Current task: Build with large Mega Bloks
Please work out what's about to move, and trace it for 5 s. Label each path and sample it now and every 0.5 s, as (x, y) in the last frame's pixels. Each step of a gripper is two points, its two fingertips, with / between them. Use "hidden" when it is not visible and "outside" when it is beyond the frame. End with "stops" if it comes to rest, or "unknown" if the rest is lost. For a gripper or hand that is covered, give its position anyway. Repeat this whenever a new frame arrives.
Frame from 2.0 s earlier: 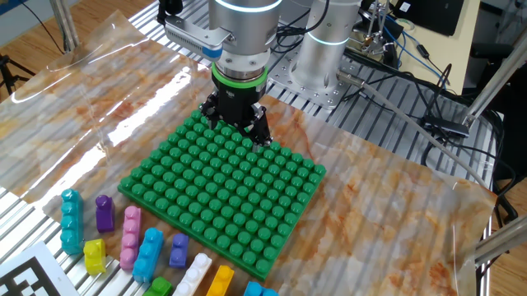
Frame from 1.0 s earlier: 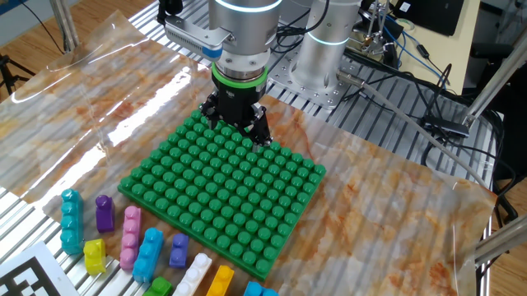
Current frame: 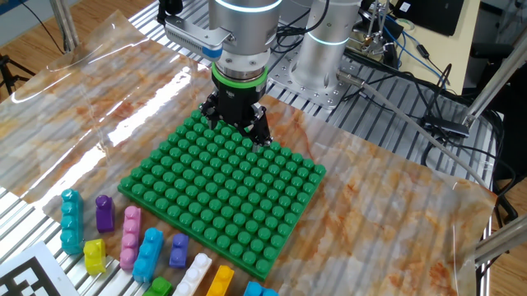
black two-finger gripper: (212, 128)/(256, 150) (218, 133)/(250, 148) (226, 139)/(243, 147) (229, 145)/(240, 149) (232, 151)/(238, 153) (234, 163)/(238, 165) (236, 180)/(240, 182) (235, 198)/(239, 200) (235, 210)/(239, 212) stops

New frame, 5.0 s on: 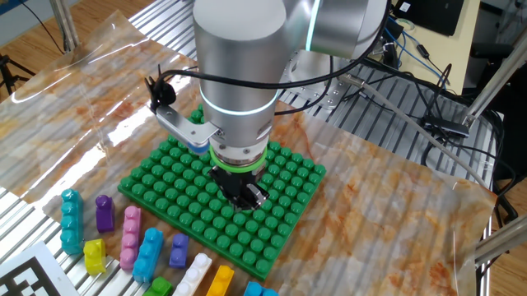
black two-finger gripper: (235, 210)/(239, 211) (236, 210)/(240, 211) (236, 209)/(240, 210) (236, 212)/(242, 215) (216, 245)/(223, 248) (205, 256)/(214, 260) (192, 268)/(203, 273) (191, 269)/(203, 274) (191, 270)/(203, 275) (189, 271)/(201, 277) (188, 275)/(200, 281)

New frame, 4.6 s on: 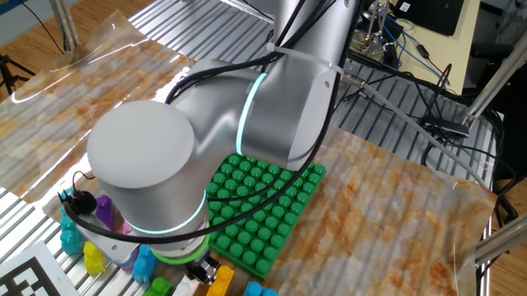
white four-stud block: (191, 278) (191, 279) (191, 280) (190, 277) (189, 274) (192, 268) (212, 248) (229, 231) (237, 223) (240, 220) (240, 219)
black two-finger gripper: (189, 271)/(201, 277) (187, 275)/(200, 282) (186, 280)/(199, 286) (188, 273)/(201, 279) (189, 265)/(202, 272) (194, 256)/(207, 263) (214, 237)/(227, 243) (230, 220)/(243, 226) (238, 211)/(250, 218) (240, 208)/(253, 215) (240, 207)/(252, 214)

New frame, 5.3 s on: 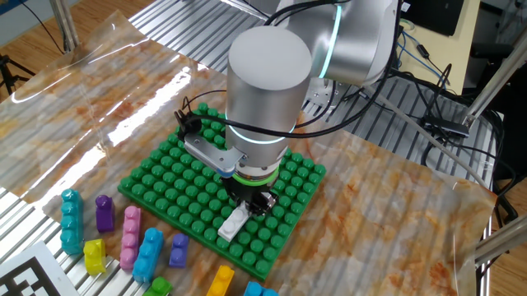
white four-stud block: (239, 218) (240, 218) (243, 218) (246, 218) (247, 216) (248, 216) (248, 212) stops
green studded baseplate: (225, 186) (225, 186) (228, 187) (232, 188) (234, 187) (234, 186) (233, 183) (235, 185) (236, 186) stops
black two-finger gripper: (239, 206)/(251, 213) (240, 206)/(253, 212) (243, 206)/(255, 213) (245, 205)/(258, 212) (246, 204)/(259, 210) (247, 203)/(259, 210) stops

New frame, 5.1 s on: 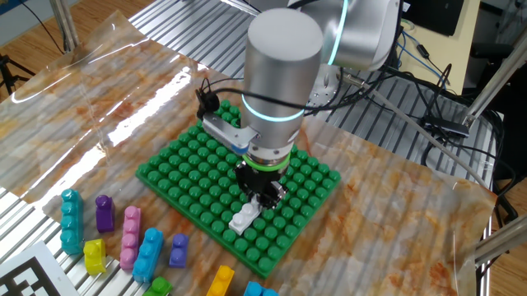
black two-finger gripper: (250, 201)/(262, 208) (250, 201)/(262, 208) (250, 201)/(263, 209) (249, 200)/(264, 210) (247, 193)/(270, 210) (254, 191)/(269, 201) (259, 190)/(265, 194) (255, 198)/(259, 201) (252, 202)/(256, 205) (249, 204)/(254, 206) (249, 206)/(253, 208)

